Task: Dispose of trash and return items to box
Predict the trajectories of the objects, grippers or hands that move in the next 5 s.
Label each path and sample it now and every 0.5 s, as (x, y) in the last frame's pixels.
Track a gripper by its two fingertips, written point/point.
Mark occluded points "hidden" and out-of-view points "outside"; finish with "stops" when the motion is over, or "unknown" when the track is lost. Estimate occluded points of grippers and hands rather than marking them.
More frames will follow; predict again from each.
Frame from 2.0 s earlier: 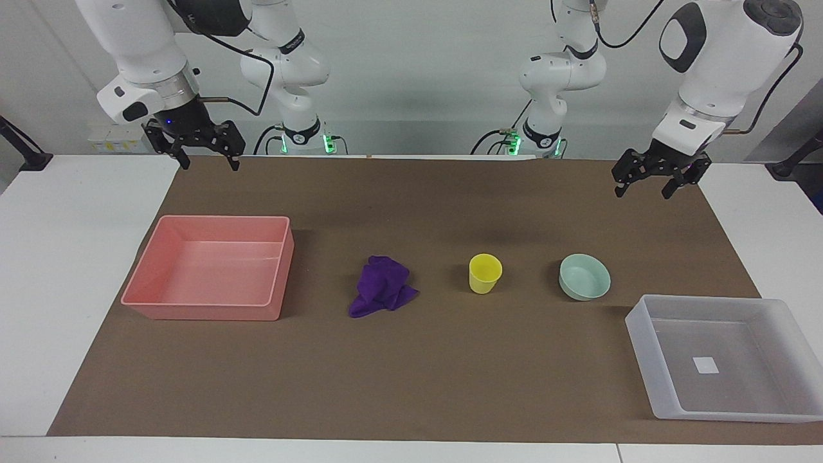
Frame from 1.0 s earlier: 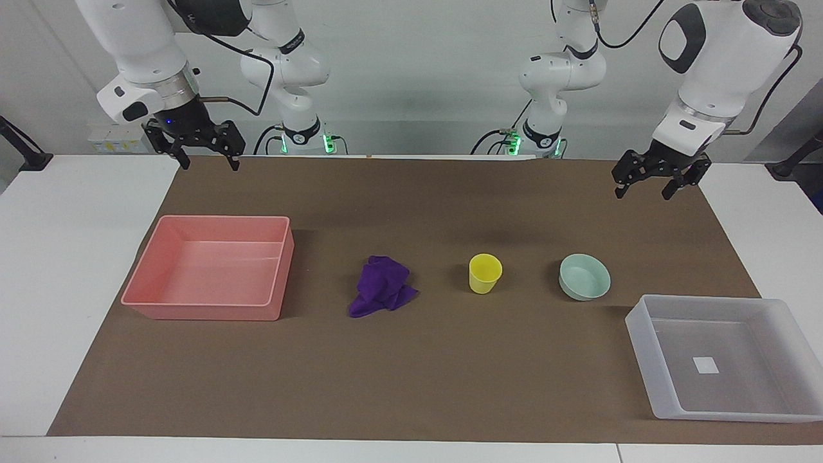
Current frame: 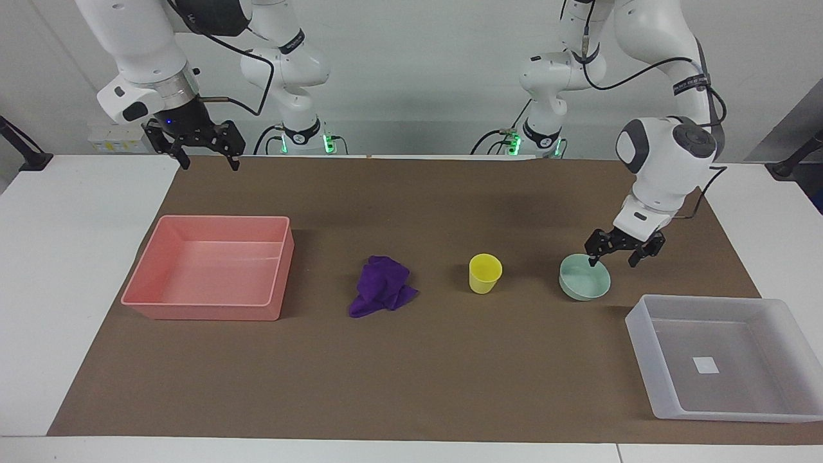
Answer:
mint green bowl: (584, 277) (584, 277) (592, 277) (610, 279) (644, 294) (708, 356) (712, 357) (706, 356) stops
purple cloth: (382, 287) (382, 287) (382, 287) (382, 287) (382, 287) (382, 287) (382, 287) (382, 287) (382, 288) (381, 290) (370, 270)
robot's left gripper: (591, 277)/(627, 277) (592, 286)/(615, 286) (608, 286)/(609, 286) (648, 286)/(649, 286) (708, 327)/(710, 327) (735, 359)/(736, 358) (735, 361)/(737, 361) (729, 358)/(732, 357) (713, 351)/(752, 352) (657, 306)/(706, 312) (544, 274)/(585, 281)
robot's right gripper: (188, 165)/(234, 167) (188, 165)/(234, 166) (188, 165)/(234, 166) (188, 165)/(234, 166) (189, 165)/(235, 166) (218, 186)/(264, 185) (296, 239)/(339, 237) (354, 280)/(392, 276) (364, 290)/(397, 286) (376, 284)/(381, 284) (369, 258)/(373, 258)

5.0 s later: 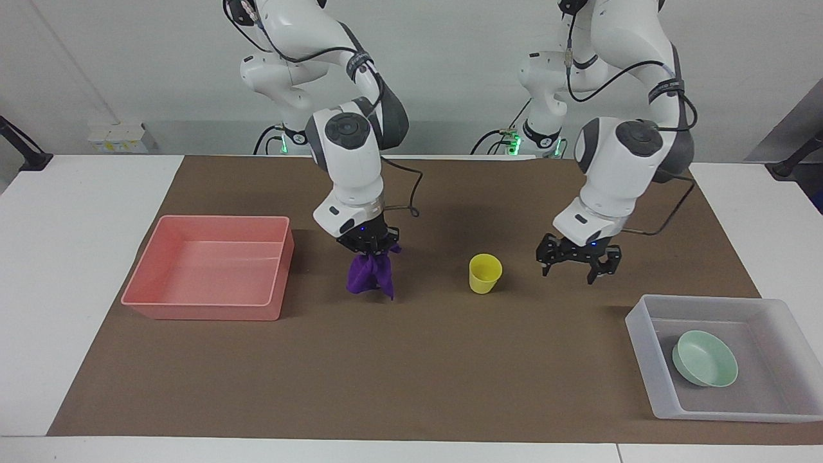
purple cloth: (372, 271) (323, 250) (246, 248) (204, 262) (214, 275) (222, 277) stops
yellow cup: (485, 273) (485, 273) (486, 275) (493, 277) (526, 282) (618, 302) (711, 337) (716, 345) (708, 346) (712, 354) (711, 352)
robot's left gripper: (548, 274)/(589, 281) (498, 263)/(536, 270) (490, 280)/(508, 284) (502, 284)/(504, 284) (573, 294)/(575, 295) (684, 316)/(685, 316) (728, 343)/(730, 343) (729, 349)/(730, 349) (720, 349)/(722, 349) (719, 349)/(729, 348) (717, 345)/(744, 343)
robot's right gripper: (370, 259)/(373, 259) (330, 223)/(334, 223) (232, 233)/(236, 233) (198, 253)/(201, 253) (213, 270)/(216, 270) (208, 270)/(227, 270) (192, 256)/(233, 256) (203, 232)/(245, 235) (207, 197)/(251, 201) (192, 167)/(237, 171) (191, 167)/(237, 171)

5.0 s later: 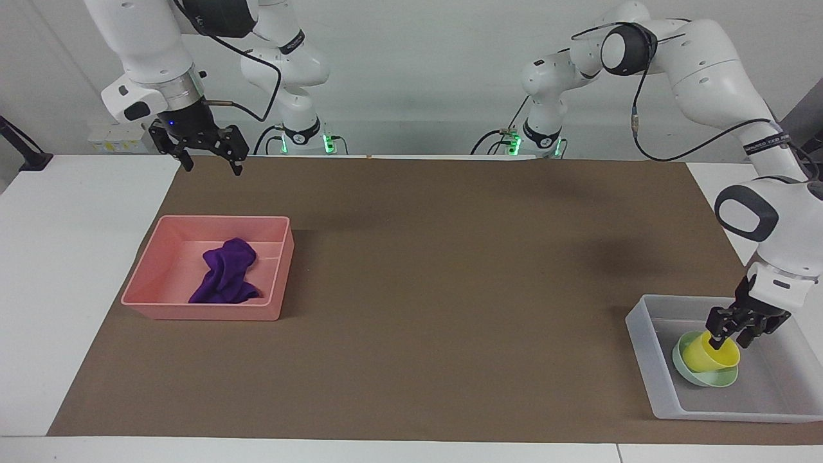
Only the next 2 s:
robot's left gripper: (717, 346)/(743, 344) (672, 298)/(719, 302) (613, 239)/(659, 248) (602, 206)/(649, 214) (608, 197)/(655, 206)
robot's right gripper: (191, 167)/(237, 171) (178, 154)/(225, 157) stops

